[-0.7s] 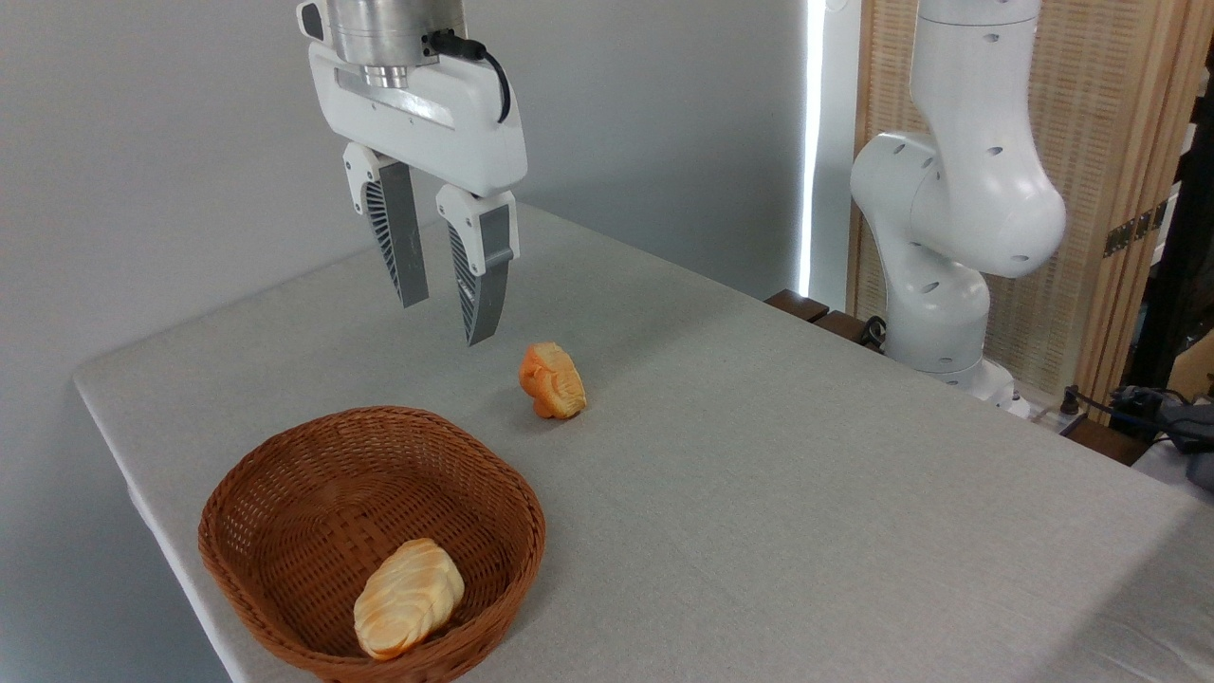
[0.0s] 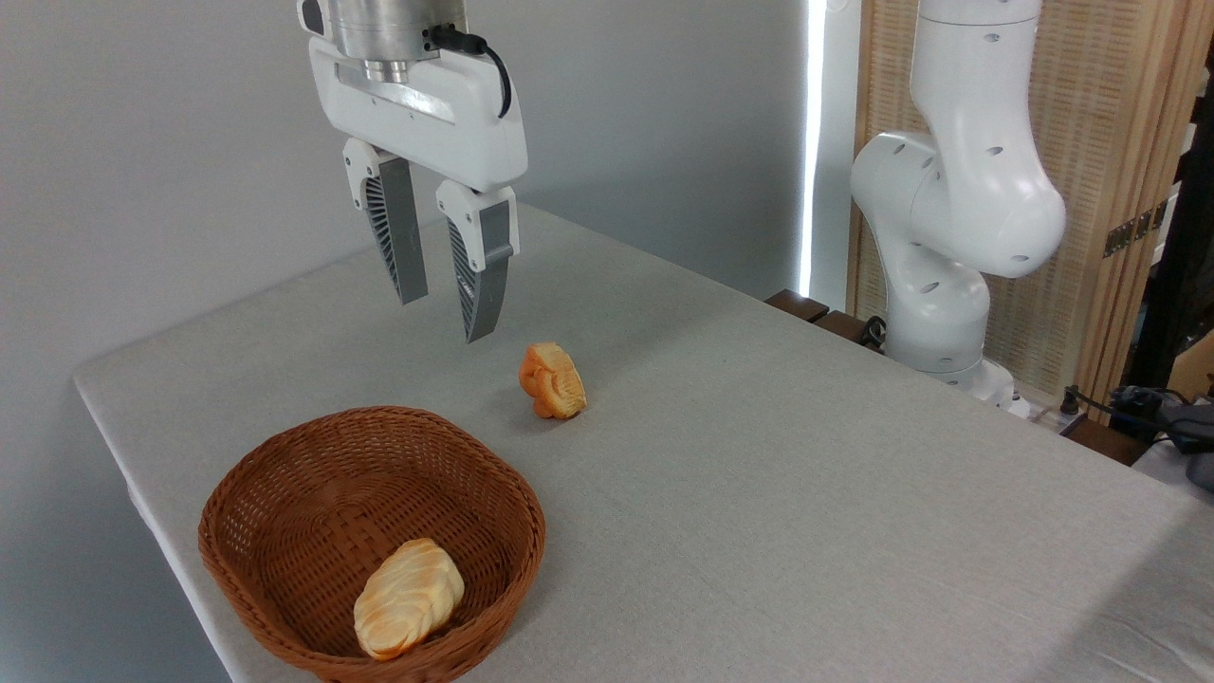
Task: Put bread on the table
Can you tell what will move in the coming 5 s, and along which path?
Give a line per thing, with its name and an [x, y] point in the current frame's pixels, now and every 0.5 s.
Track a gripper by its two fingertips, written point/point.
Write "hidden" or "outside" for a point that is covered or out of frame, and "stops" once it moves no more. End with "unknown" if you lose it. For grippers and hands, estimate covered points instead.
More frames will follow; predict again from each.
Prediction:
robot gripper: [412, 302]/[474, 341] [402, 329]/[471, 371] [393, 357]/[468, 400] [361, 432]/[458, 460] [330, 507]/[448, 520] [341, 546]/[452, 555] [353, 586]/[457, 590] [360, 600]/[457, 601] [358, 601]/[452, 601] [365, 599]/[439, 598] [369, 595]/[427, 593]

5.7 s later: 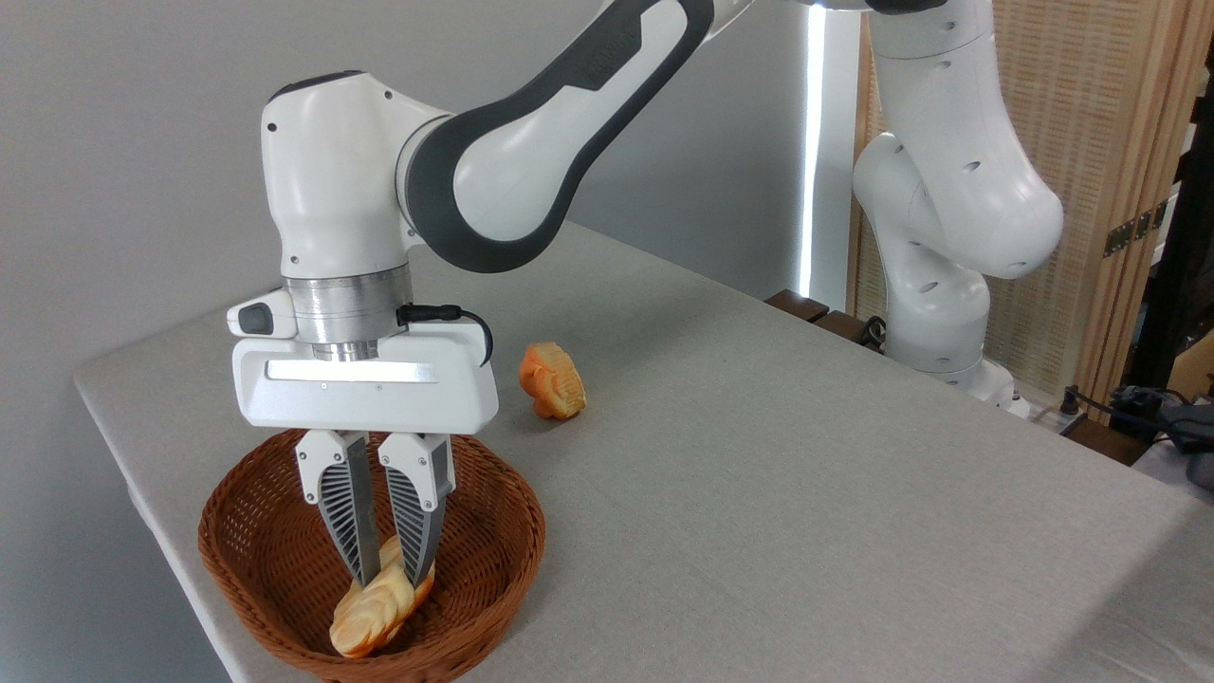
braided golden bread: [383, 596] [381, 596] [379, 596] [361, 565] [359, 509] [412, 435] [485, 400] [563, 398] [597, 412] [580, 434] [575, 442]
robot gripper: [368, 588]/[415, 586] [370, 586]/[410, 584] [370, 584]/[408, 582] [354, 549]/[388, 549] [354, 490]/[388, 492] [409, 416]/[439, 421] [483, 381]/[509, 388] [561, 384]/[583, 392] [590, 385]/[610, 394] [592, 381]/[613, 393] [537, 338]/[579, 366]

